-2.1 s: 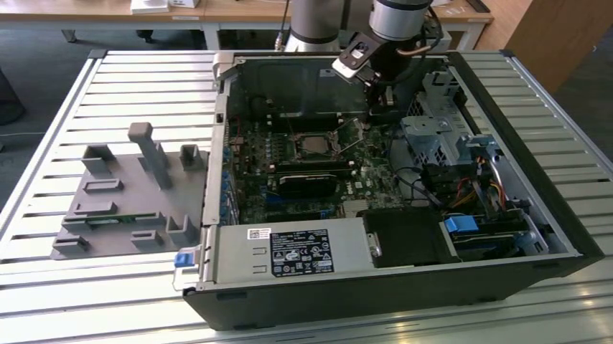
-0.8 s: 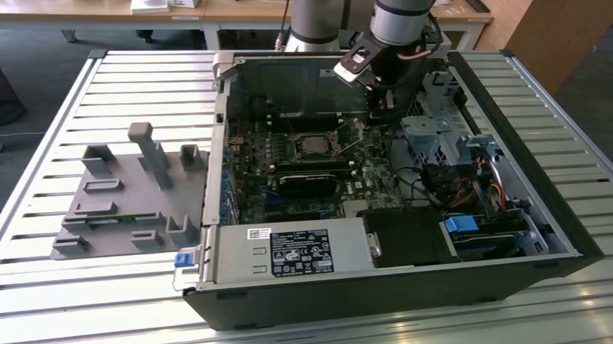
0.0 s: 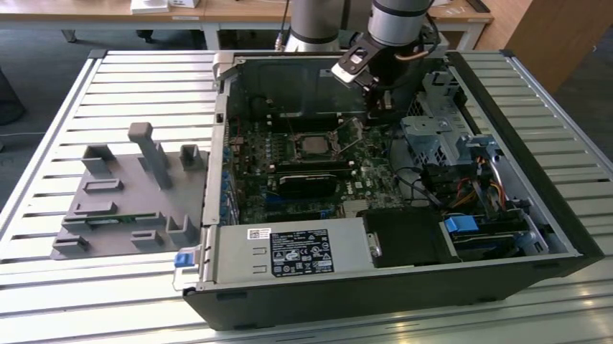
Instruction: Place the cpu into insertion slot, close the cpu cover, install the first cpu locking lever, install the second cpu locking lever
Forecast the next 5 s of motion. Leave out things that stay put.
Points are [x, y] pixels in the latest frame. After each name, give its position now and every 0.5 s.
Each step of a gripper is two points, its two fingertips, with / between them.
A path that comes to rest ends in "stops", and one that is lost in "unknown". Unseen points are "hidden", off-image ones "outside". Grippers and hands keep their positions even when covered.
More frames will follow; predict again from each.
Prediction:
metal CPU socket cover: [349, 136] [348, 135] [346, 134] [344, 133] [342, 132] [340, 131] [338, 131] [337, 131] stops
gripper: [368, 134]/[368, 134] [365, 134]/[365, 134] [361, 135]/[361, 134] [358, 135]/[358, 135] [354, 135]/[354, 135] [351, 135]/[351, 135] [350, 135]/[350, 135] [348, 136]/[348, 135] [345, 136]/[345, 136] stops

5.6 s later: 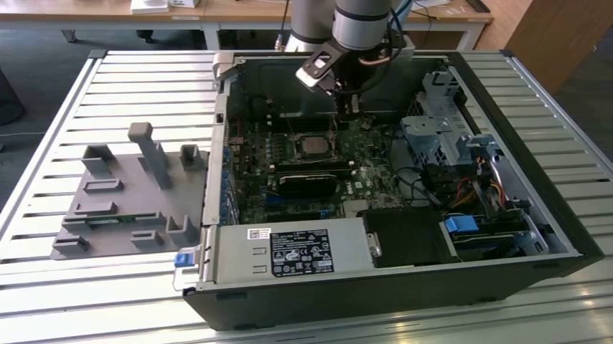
metal CPU socket cover: [331, 130] [319, 141] [314, 145] stops
gripper: [340, 138]/[340, 138] [339, 139]/[338, 139] [337, 140]/[337, 140] [333, 141]/[333, 141] [329, 141]/[328, 141] [325, 141]/[325, 141] [321, 141]/[321, 141] stops

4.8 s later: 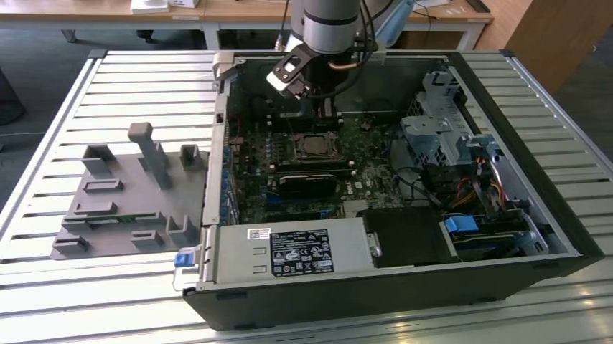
gripper: [317, 142]/[317, 141] [317, 141]/[317, 141] [317, 141]/[317, 140] [318, 138]/[318, 138] [318, 136]/[318, 136] [318, 133]/[318, 133] [318, 130]/[318, 130] stops

